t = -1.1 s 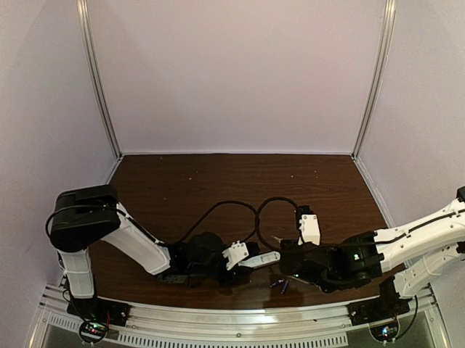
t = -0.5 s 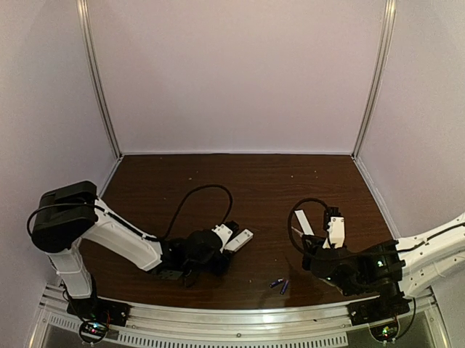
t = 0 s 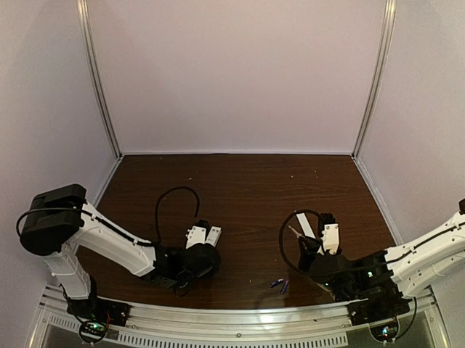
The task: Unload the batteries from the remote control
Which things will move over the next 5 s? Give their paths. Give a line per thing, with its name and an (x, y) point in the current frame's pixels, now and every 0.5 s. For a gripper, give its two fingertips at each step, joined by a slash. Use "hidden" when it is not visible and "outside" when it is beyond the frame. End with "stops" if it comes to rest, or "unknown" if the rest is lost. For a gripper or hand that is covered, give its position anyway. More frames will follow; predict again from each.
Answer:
clear-handled screwdriver: (304, 240) (294, 247) (284, 254) (276, 261) (267, 267) (260, 271) (256, 274) stops
left gripper: (200, 254)/(213, 259) (196, 260)/(209, 263) (194, 264)/(207, 266) (193, 263)/(208, 265) (191, 262)/(208, 263) (188, 263)/(205, 262) (184, 259)/(200, 256) (174, 233)/(189, 230) (160, 198)/(172, 196) (137, 186)/(147, 183) (120, 193)/(128, 189)
right gripper: (300, 240)/(307, 236) (288, 246)/(295, 243) (277, 251)/(285, 248) (269, 257)/(276, 254) (259, 262)/(267, 259) (251, 266)/(259, 263) (243, 262)/(254, 261) (254, 232)/(266, 233) (289, 190)/(299, 191) (320, 178)/(329, 177) (335, 190)/(343, 189)

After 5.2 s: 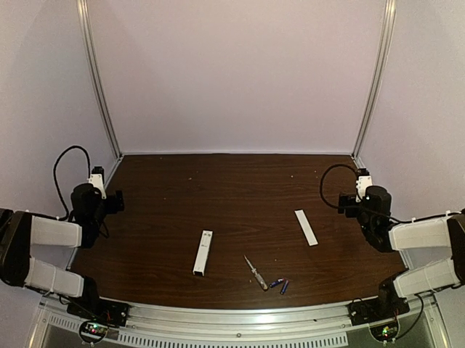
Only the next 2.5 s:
left gripper: (114, 196)/(121, 191) (117, 194)/(125, 189) (120, 193)/(128, 188) stops
right gripper: (339, 195)/(347, 194) (346, 186)/(351, 190) stops

